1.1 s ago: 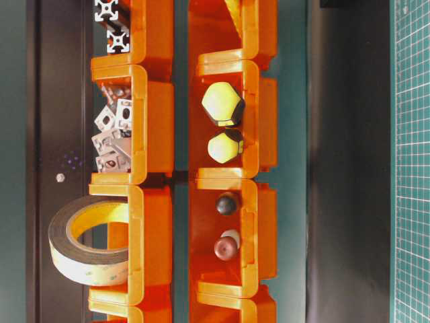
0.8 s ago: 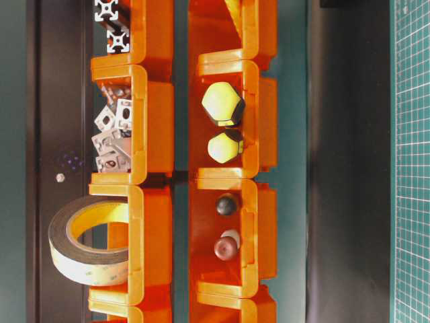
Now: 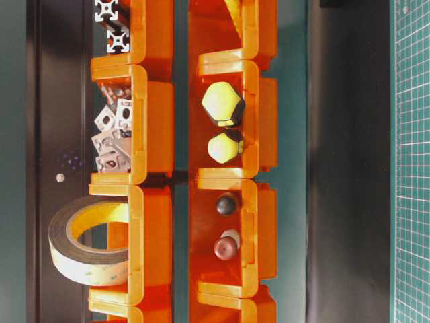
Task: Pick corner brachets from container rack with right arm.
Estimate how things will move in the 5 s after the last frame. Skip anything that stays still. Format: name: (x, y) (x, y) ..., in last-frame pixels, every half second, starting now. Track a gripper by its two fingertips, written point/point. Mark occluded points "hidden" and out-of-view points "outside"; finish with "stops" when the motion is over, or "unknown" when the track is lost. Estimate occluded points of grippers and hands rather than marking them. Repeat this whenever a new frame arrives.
silver corner bracket: (105, 119) (105, 119) (105, 119) (107, 119) (109, 120) (106, 119) (98, 118) (64, 112) hidden hidden (228, 58)
black gripper: outside (30, 66)/(26, 69) (58, 102)/(54, 108) (81, 107)/(78, 114) (105, 111)/(101, 121) (116, 117)/(113, 126) (109, 123)/(105, 129) (73, 122)/(68, 129) outside outside (263, 54)/(237, 84)

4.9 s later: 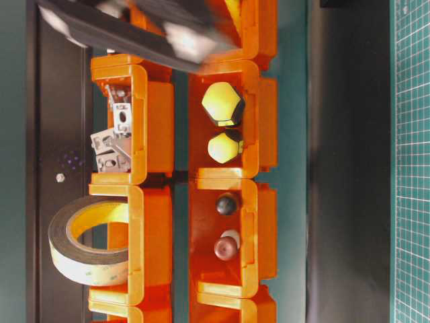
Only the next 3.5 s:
silver corner bracket: (189, 43) (399, 124) (405, 129) hidden hidden hidden hidden hidden
black gripper: (227, 39)/(200, 69) (426, 123)/(401, 150) (429, 128)/(406, 155) (429, 138)/(387, 171) (286, 72)/(247, 136) outside outside outside

